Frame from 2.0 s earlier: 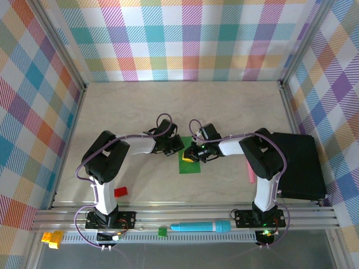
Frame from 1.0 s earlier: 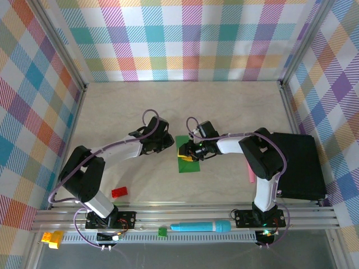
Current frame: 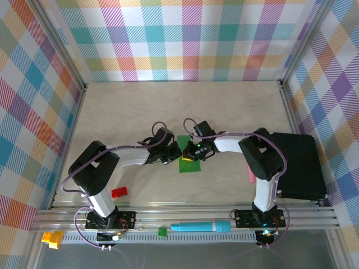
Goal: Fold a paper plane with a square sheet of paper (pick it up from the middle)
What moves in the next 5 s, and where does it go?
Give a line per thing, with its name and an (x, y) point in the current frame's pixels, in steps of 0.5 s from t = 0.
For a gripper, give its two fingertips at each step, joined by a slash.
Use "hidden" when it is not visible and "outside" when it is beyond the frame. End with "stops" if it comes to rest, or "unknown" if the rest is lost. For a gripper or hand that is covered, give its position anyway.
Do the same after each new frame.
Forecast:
robot's left gripper: (181, 155)/(181, 155) (180, 156)/(180, 156) (180, 156)/(180, 156) (180, 155)/(180, 155) (186, 154)/(186, 154) (186, 162)/(186, 162) (186, 164)/(186, 164) (186, 164)/(186, 164) (180, 165)/(181, 164) (176, 167)/(182, 166) (177, 168)/(181, 168)

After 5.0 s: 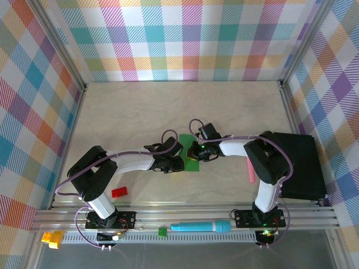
robot's left gripper: (177, 168)/(181, 168) (177, 168)/(181, 168) (177, 168)/(181, 167) (176, 168)/(179, 168) (176, 168)/(178, 168) (178, 161)/(178, 161) (187, 164)/(187, 163) (185, 165)/(185, 165) stops

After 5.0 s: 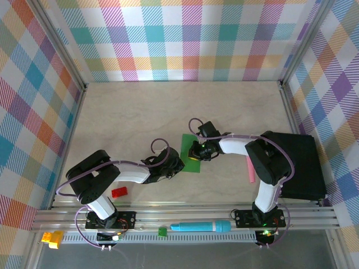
green folded paper: (191, 153) (191, 153) (191, 152) (191, 152) (192, 152) (192, 152) (192, 152) (192, 152) (192, 152) (192, 151) (192, 145)
robot's left gripper: (182, 165)/(182, 165) (182, 165)/(182, 165) (183, 164)/(183, 164) (182, 165)/(182, 165) (184, 164)/(184, 164) (186, 149)/(191, 146) (186, 152)/(192, 149) (183, 154)/(188, 150) (182, 156)/(188, 152) (181, 156)/(186, 153) (170, 146)/(178, 140)
robot's right gripper: (190, 156)/(190, 156) (189, 154)/(189, 154) (188, 160)/(188, 160) (191, 157)/(191, 157) (201, 149)/(201, 149) (202, 142)/(206, 145) (196, 155)/(201, 158) (194, 155)/(199, 158) (193, 153)/(196, 156) (190, 154)/(192, 155) (191, 145)/(191, 145)

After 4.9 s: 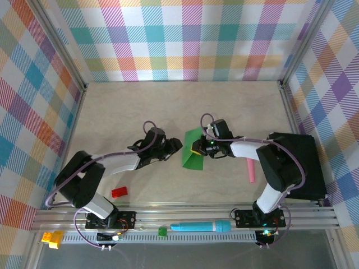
green folded paper: (193, 149) (187, 131) (184, 130) (183, 130) (183, 130) (183, 130) (178, 134) (156, 137) (157, 142) (164, 147) (164, 147)
robot's left gripper: (174, 150)/(181, 145) (165, 141)/(175, 131) (176, 136)/(182, 128) (177, 132)/(180, 127) (177, 131)/(178, 129) (176, 132)/(178, 130) (175, 134)/(175, 133) (152, 132)/(153, 131) (153, 135)/(154, 136) (172, 147)/(180, 148) (154, 137)/(168, 134)
robot's right gripper: (191, 149)/(191, 150) (187, 133)/(187, 133) (184, 132)/(184, 132) (184, 132)/(185, 132) (185, 132)/(185, 133) (185, 132)/(185, 133) (187, 133)/(191, 137) (203, 134)/(211, 139) (215, 136)/(225, 141) (221, 140)/(230, 145) (193, 150)/(197, 151)

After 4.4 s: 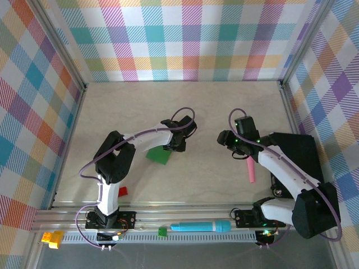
green folded paper: (164, 147) (164, 147) (164, 147) (164, 147) (175, 149) (185, 151) (190, 152) (190, 152) (190, 150) (185, 147) (183, 146)
robot's left gripper: (169, 146)/(177, 147) (161, 137)/(174, 134) (131, 147)/(147, 139) (130, 149)/(147, 139) (142, 150)/(158, 140) (165, 161)/(178, 152) (175, 161)/(185, 156) (182, 155)/(186, 153) (183, 149)/(183, 149) (178, 148)/(178, 148) (177, 147)/(177, 147)
robot's right gripper: (221, 139)/(230, 144) (202, 150)/(207, 152) (164, 150)/(167, 151) (164, 154)/(168, 154) (188, 160)/(193, 159) (193, 159)/(197, 160) (195, 157)/(199, 159) (198, 150)/(208, 154) (195, 146)/(210, 147) (188, 153)/(199, 146) (181, 163)/(186, 153)

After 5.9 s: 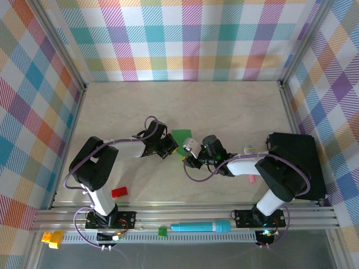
green folded paper: (183, 145) (182, 146) (180, 148) (181, 151) (182, 154) (183, 157) stops
robot's left gripper: (177, 147)/(177, 147) (178, 148)/(178, 148) (167, 143)/(172, 139) (181, 143)/(183, 142) (181, 146)/(182, 146) (182, 146)/(182, 146) (183, 147)/(183, 146) (183, 147)/(183, 147) (183, 147)/(183, 147) (177, 141)/(179, 141) (178, 147)/(178, 147)
robot's right gripper: (182, 158)/(185, 152) (181, 157)/(182, 155) (181, 161)/(181, 161) (180, 166)/(180, 166) (183, 165)/(183, 165) (186, 159)/(186, 159) stops

